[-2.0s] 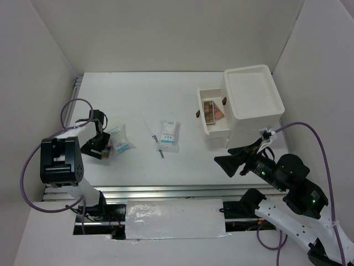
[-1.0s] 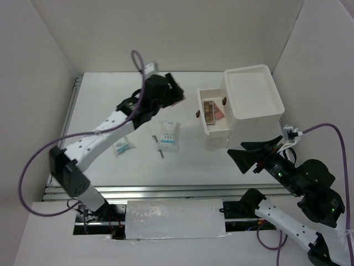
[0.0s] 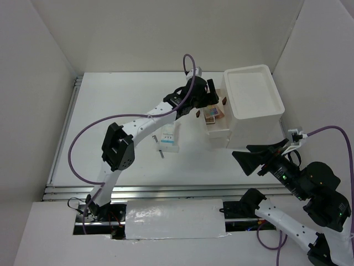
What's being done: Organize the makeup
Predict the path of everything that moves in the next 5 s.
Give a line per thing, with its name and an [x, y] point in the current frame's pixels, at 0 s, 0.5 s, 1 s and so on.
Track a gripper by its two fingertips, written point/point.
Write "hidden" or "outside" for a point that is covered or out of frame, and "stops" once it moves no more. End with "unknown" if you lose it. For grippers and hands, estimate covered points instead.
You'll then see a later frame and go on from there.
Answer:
white drawer with brown handle: [213, 113] [214, 113] [217, 113] [232, 111] [236, 110] stops
robot's left gripper: [201, 101]/[218, 97] [188, 102]/[192, 101] [197, 116]/[202, 115] [212, 113]/[220, 112] [206, 117]/[219, 116] [207, 123]/[216, 119] [214, 122]/[219, 118] [215, 122]/[218, 119] stops
robot's right gripper: [234, 152]/[247, 146] [232, 152]/[246, 146] [229, 153]/[243, 147] [226, 155]/[240, 149] [224, 155]/[238, 149] [222, 154]/[236, 148] [221, 155]/[235, 148] [220, 155]/[234, 148] stops

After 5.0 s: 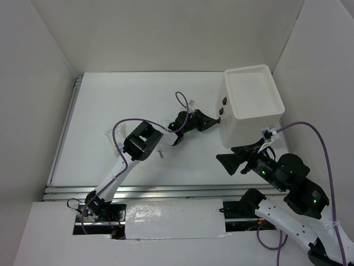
white drawer with brown handle: [233, 121] [230, 122] [222, 123] [213, 124] stops
thin white makeup brush: hidden hidden hidden [147, 128] [147, 128] [147, 128] [147, 128] [148, 126] [163, 119] [215, 112] [220, 125]
robot's left gripper: [217, 121]/[218, 121] [214, 120]/[214, 120] [198, 121]/[198, 121] [187, 120]/[194, 115] [152, 117]/[168, 108] [136, 127]/[148, 121] [144, 128]/[146, 127] [142, 131]/[143, 130] [163, 119]/[165, 118] [212, 109]/[218, 107] [187, 116]/[204, 111]
robot's right gripper: [217, 155]/[232, 148] [217, 155]/[232, 148] [215, 155]/[229, 148] [214, 154]/[227, 147] [211, 155]/[224, 148] [211, 156]/[224, 150] [210, 157]/[223, 150] [210, 157]/[223, 150] [210, 157]/[224, 150] [215, 156]/[227, 149] [216, 155]/[228, 149]

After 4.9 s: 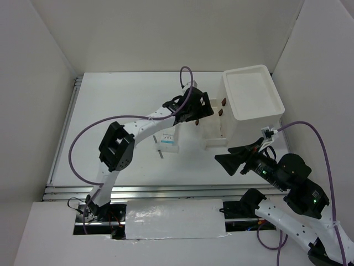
white drawer with brown handle: [213, 124] [213, 124] [213, 124] [213, 124] [213, 124] [213, 124] [213, 124] [213, 124] [213, 124] [217, 124] [224, 123]
gray makeup pencil: [158, 147] [158, 147] [158, 147] [158, 147] [148, 149] [174, 128] [214, 115] [213, 125] [212, 127] [213, 127] hidden
robot's left gripper: [196, 116]/[213, 111] [147, 136]/[161, 130] [148, 156]/[160, 152] [156, 153]/[163, 151] [146, 155]/[147, 154] [171, 134]/[172, 134] [218, 118]/[218, 118] [207, 122]/[220, 119] [191, 119]/[192, 119] [201, 122]/[201, 122] [210, 121]/[212, 121]

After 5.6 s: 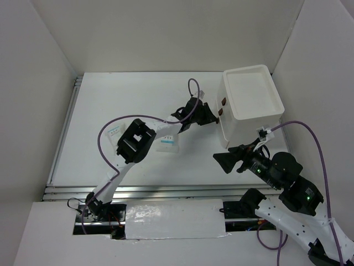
white and blue cotton pad packet: [169, 136] [169, 136] [169, 136] [169, 136] [169, 136] [169, 136] [169, 136] [169, 136] [170, 136] [175, 129] [214, 75]
robot's left gripper: [213, 119]/[217, 118] [213, 112]/[218, 110] [211, 114]/[217, 112] [211, 110]/[218, 107] [212, 110]/[219, 107] [194, 96]/[209, 91] [111, 140]/[131, 131] [89, 156]/[111, 149] stops
robot's right gripper: [214, 154]/[229, 148] [214, 154]/[228, 148] [214, 154]/[228, 149] [212, 155]/[227, 149] [212, 155]/[227, 149] [209, 154]/[224, 148] [182, 142]/[201, 141] [156, 130]/[174, 131] [161, 135]/[176, 135] [165, 131]/[175, 130] [216, 64]/[227, 70]

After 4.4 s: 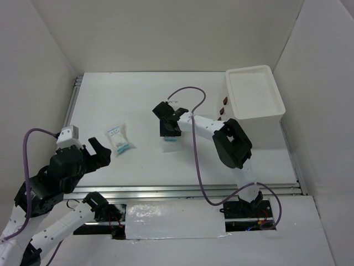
white and blue cotton pad packet: [170, 136] [209, 78] [252, 66] [250, 75] [247, 78] hidden [247, 78] stops
white and blue cotton pad packet: [119, 140] [119, 140] [119, 140] [119, 140] [119, 140] [119, 140] [119, 139] [118, 139] [121, 137] [125, 139] [156, 146]
robot's left gripper: [90, 155]/[111, 149] [92, 155]/[113, 149] [92, 155]/[113, 149] [92, 154]/[113, 149] [91, 155]/[112, 149] [94, 155]/[116, 146] [103, 143]/[119, 131] [107, 142]/[121, 131] [110, 142]/[124, 132] [117, 140]/[123, 135] [158, 140]/[166, 137]
robot's right gripper: [164, 133]/[174, 133] [202, 70]/[214, 75] [253, 54]/[256, 66] [250, 65]/[252, 79] [248, 56]/[252, 77] [219, 62]/[230, 80] [193, 125]/[210, 126] [200, 145]/[212, 138] [197, 147]/[209, 141] [187, 149]/[199, 142] [166, 157]/[185, 150]

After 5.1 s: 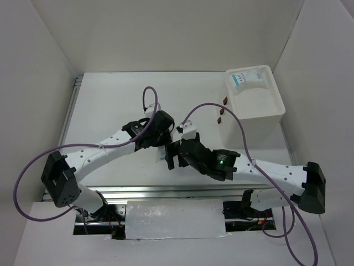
white and blue cotton pad packet: [162, 147] [165, 147] hidden hidden [169, 145] [185, 126] [212, 96] [262, 70] [248, 91] hidden [249, 95]
robot's left gripper: [162, 140]/[170, 138] [166, 138]/[175, 136] [169, 138]/[178, 135] [166, 136]/[174, 133] [165, 138]/[180, 134] [161, 120]/[182, 111] [121, 132]/[141, 122] [117, 150]/[139, 147] [115, 152]/[137, 151] [116, 152]/[137, 151] [102, 153]/[124, 148]
robot's right gripper: [166, 156]/[185, 149] [164, 152]/[184, 146] [162, 153]/[183, 148] [161, 146]/[182, 145] [166, 148]/[175, 146] [167, 146]/[174, 145] [202, 106]/[210, 108] [251, 80]/[256, 87] [242, 90]/[251, 103] [240, 83]/[253, 101] [249, 93]/[265, 107]

